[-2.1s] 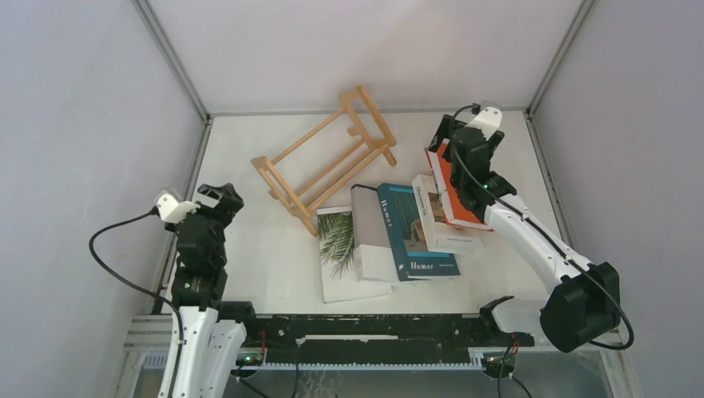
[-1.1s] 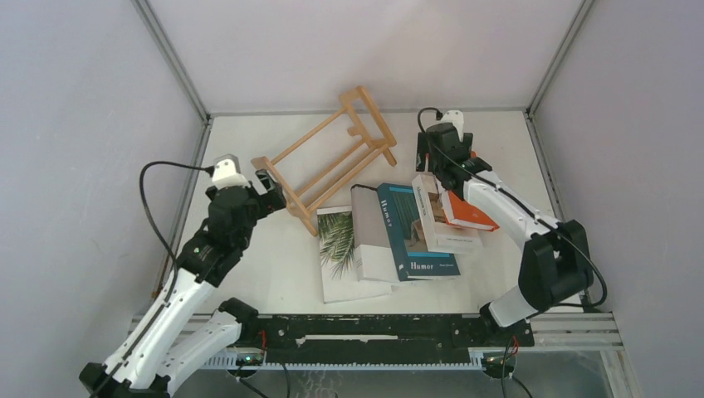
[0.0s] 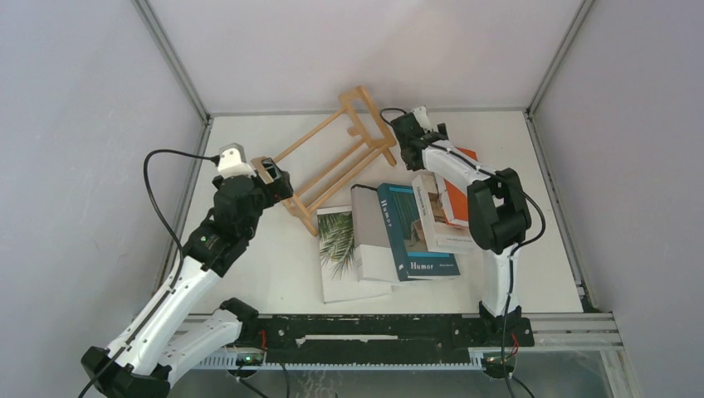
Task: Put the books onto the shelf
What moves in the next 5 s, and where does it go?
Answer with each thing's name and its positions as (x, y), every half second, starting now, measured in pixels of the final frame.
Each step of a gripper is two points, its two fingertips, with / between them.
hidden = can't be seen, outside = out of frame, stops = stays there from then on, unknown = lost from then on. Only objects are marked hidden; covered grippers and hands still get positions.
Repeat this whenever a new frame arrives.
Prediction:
orange book: (462, 189) (464, 188) (465, 181) (458, 165) (441, 147) (402, 143) (362, 147) (320, 150) (293, 156) (285, 162) (282, 165)
robot's left gripper: (255, 184)/(285, 173) (257, 181)/(286, 169) (256, 180)/(285, 168) (249, 187)/(278, 173) (238, 189)/(266, 172) (233, 196)/(260, 178) (230, 201)/(257, 182) (230, 206)/(256, 187) (232, 208)/(258, 189) (233, 207)/(259, 188) (236, 204)/(261, 185)
robot's right gripper: (424, 161)/(449, 154) (433, 164)/(455, 156) (444, 158)/(455, 155) (443, 134)/(453, 132) (429, 114)/(438, 112) (388, 109)/(399, 106) (338, 120)/(349, 115) (303, 128)/(312, 122) (273, 127)/(282, 122) (270, 141)/(278, 136) (264, 143)/(271, 138)

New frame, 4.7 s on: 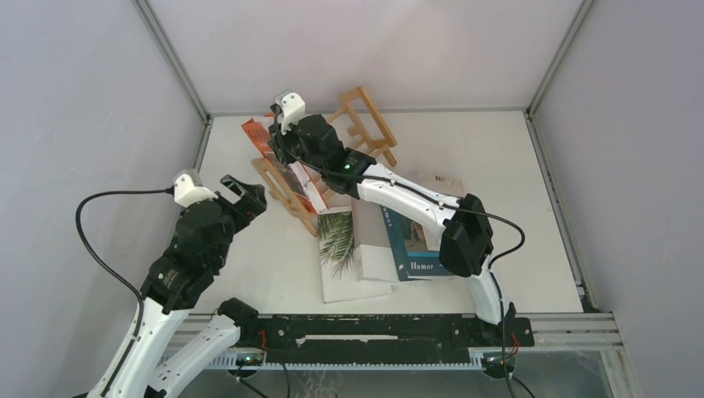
robot's left gripper: (235, 205)/(261, 186) (235, 203)/(261, 184) (235, 202)/(260, 184) (233, 203)/(258, 184) (225, 206)/(250, 186) (225, 208)/(250, 190) (235, 209)/(260, 193) (244, 208)/(270, 193) (248, 205)/(274, 191) stops
robot's right gripper: (269, 142)/(277, 137) (261, 145)/(269, 138) (255, 155)/(274, 141) (255, 157)/(274, 142) (273, 145)/(297, 128) (362, 164)/(390, 161) (433, 205)/(449, 222) (456, 223)/(461, 246) (465, 235)/(468, 259) (465, 239)/(467, 265) (463, 236)/(463, 263)

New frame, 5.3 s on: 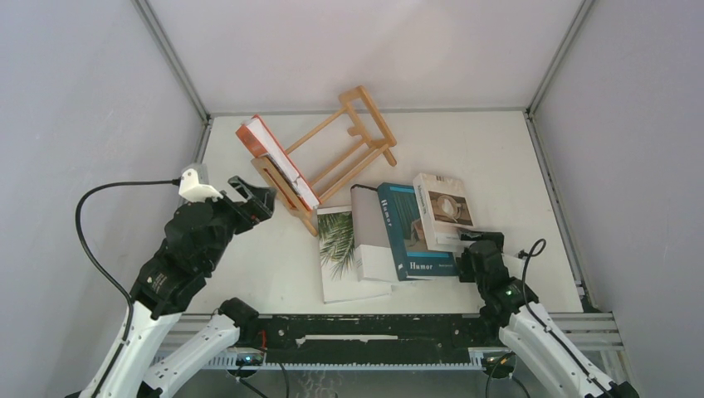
white Afternoon tea book: (445, 212) (447, 207) (450, 204) (453, 200) (452, 189) (436, 172) (395, 158) (368, 157) (346, 157) (338, 157) (332, 157)
robot's left gripper: (247, 201)/(274, 189) (244, 197)/(271, 185) (243, 194)/(271, 183) (241, 197)/(269, 185) (233, 196)/(260, 183) (235, 199)/(260, 187) (251, 188)/(273, 177) (263, 174)/(284, 161) (269, 165)/(287, 150) (272, 158)/(286, 142) (274, 160)/(287, 143)
robot's right gripper: (460, 231)/(460, 257) (460, 226)/(457, 249) (462, 222)/(459, 235) (470, 217)/(469, 228) (469, 203)/(469, 214) (463, 187)/(464, 197) (425, 171)/(425, 182) (396, 168)/(396, 179) (383, 167)/(382, 178) (374, 166)/(373, 177) (369, 165)/(367, 176)

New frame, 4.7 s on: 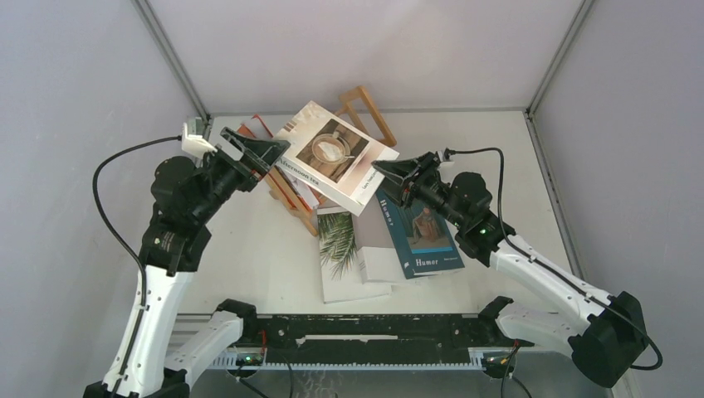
white Afternoon tea book: (334, 157) (328, 159) (321, 162) (316, 163) (307, 164) (306, 157) stops
robot's left gripper: (273, 159)/(287, 142) (275, 156)/(288, 139) (281, 156)/(287, 146) (279, 161)/(285, 150) (269, 157)/(275, 148) (268, 150)/(274, 140) (271, 139)/(279, 130) (274, 141)/(283, 132) (271, 144)/(280, 135) stops
robot's right gripper: (372, 165)/(370, 176) (363, 168)/(362, 179) (358, 168)/(356, 180) (357, 169)/(356, 180) (355, 167)/(354, 186) (359, 168)/(361, 184) (333, 167)/(353, 160) (317, 205)/(340, 182) (305, 204)/(328, 179) (299, 198)/(321, 174) (303, 183)/(320, 166)

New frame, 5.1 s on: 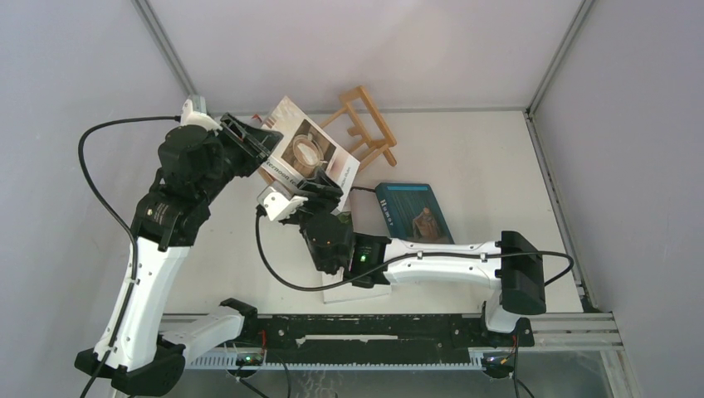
white Afternoon tea book: (307, 153) (308, 155) (313, 155) (318, 155) (323, 151) (315, 150) (310, 147) (308, 151) (306, 154) (305, 158) (306, 163)
robot's left gripper: (270, 144)/(279, 135) (268, 147)/(281, 134) (263, 143)/(278, 128) (250, 140)/(266, 122) (230, 139)/(244, 118) (234, 150)/(249, 130) (234, 149)/(250, 129) (236, 152)/(251, 132) (235, 155)/(250, 136) (233, 159)/(248, 140) (235, 162)/(250, 143)
robot's right gripper: (303, 181)/(319, 166) (310, 175)/(323, 163) (319, 175)/(331, 164) (327, 168)/(339, 157) (331, 157)/(344, 147) (316, 160)/(328, 150) (311, 158)/(322, 149) (308, 162)/(319, 154) (304, 162)/(315, 154) (303, 167)/(314, 160) (302, 171)/(318, 160)

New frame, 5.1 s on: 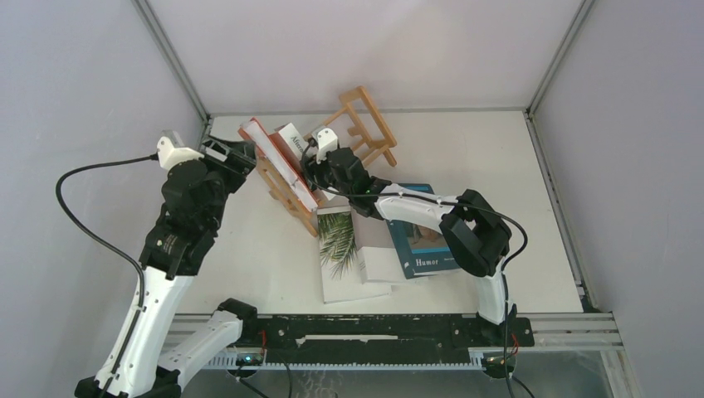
robot's left gripper: (235, 161)/(250, 142) (235, 159)/(250, 141) (236, 158)/(251, 140) (235, 155)/(249, 136) (241, 162)/(256, 145) (243, 160)/(258, 145) (244, 158)/(260, 143) (245, 158)/(261, 144) (246, 158)/(263, 144) (248, 161)/(266, 148) (267, 165)/(285, 156)
robot's right gripper: (302, 172)/(319, 161) (303, 169)/(321, 158) (304, 155)/(325, 143) (322, 128)/(326, 127) (312, 140)/(313, 141) (309, 161)/(309, 161) (304, 165)/(305, 165) (302, 167)/(303, 167) (302, 158)/(314, 160) (318, 155)/(332, 156) (363, 162)/(381, 164)

